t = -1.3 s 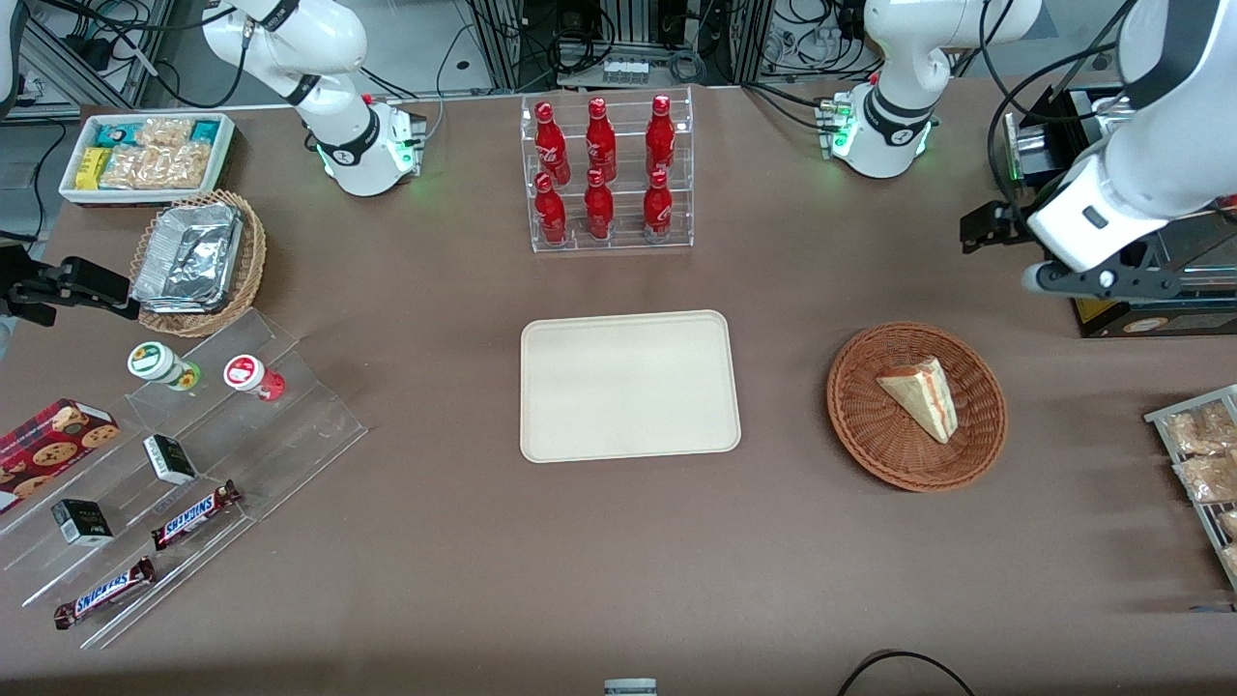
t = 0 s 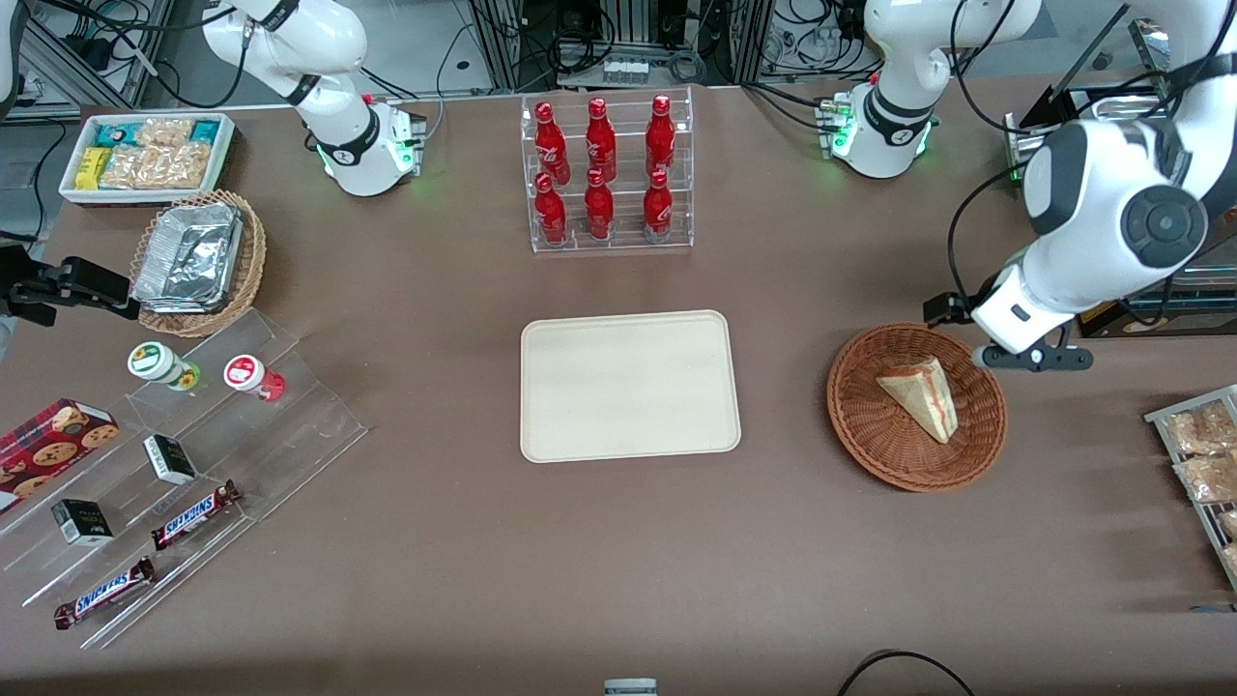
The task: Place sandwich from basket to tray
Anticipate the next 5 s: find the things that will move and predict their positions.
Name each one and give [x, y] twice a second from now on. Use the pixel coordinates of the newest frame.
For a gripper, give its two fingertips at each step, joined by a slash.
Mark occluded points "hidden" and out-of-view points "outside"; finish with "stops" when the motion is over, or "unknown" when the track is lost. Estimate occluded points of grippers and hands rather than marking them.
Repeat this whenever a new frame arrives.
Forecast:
triangular sandwich: [922, 396] [922, 396] [922, 398] [922, 399] [907, 396] [879, 389] [843, 382] [729, 377] [655, 384] [635, 391] [635, 392]
gripper: [932, 323]/[993, 324] [928, 358]/[983, 345] [926, 386]/[967, 352] [917, 396]/[955, 361] [906, 394]/[936, 367] [914, 376]/[926, 366] [837, 353]/[846, 350] [725, 337]/[735, 336] [650, 350]/[659, 350] [629, 370]/[638, 369] [633, 372]/[641, 371]

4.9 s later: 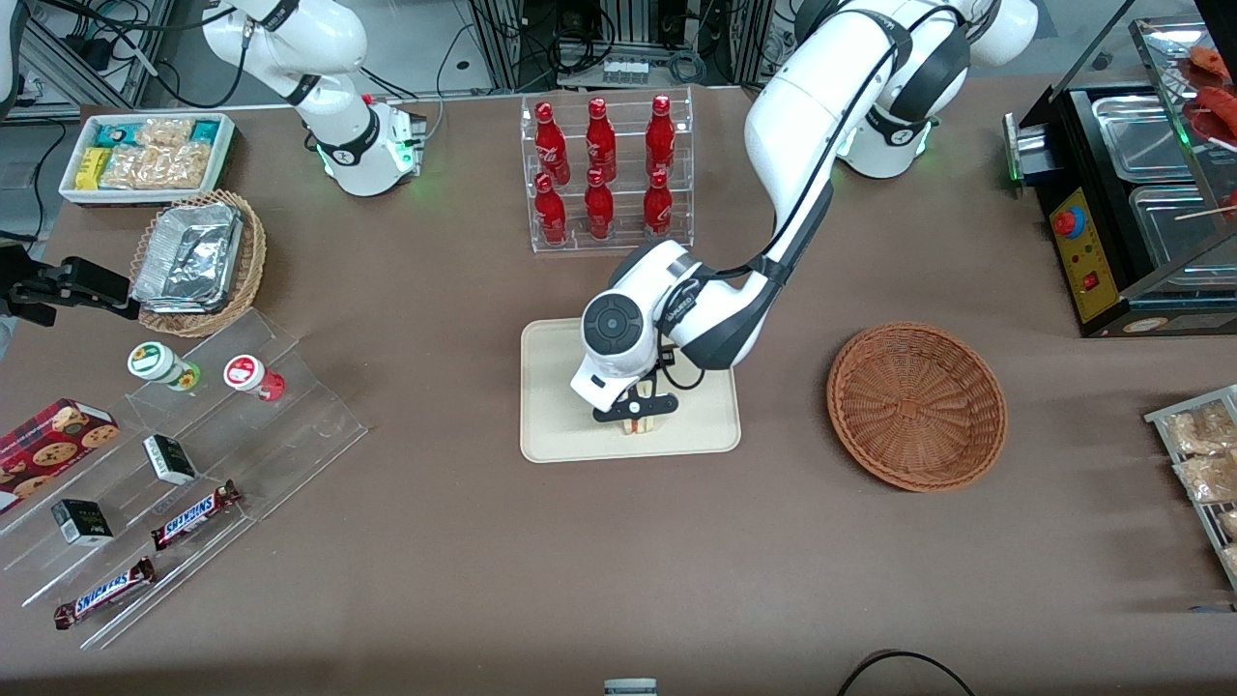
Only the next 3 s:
gripper: [632, 372]/[641, 370] [622, 362]/[631, 361] [622, 365]/[638, 363] [601, 368]/[650, 361] [606, 349]/[665, 342] [693, 359]/[759, 354] [781, 355]/[850, 357]

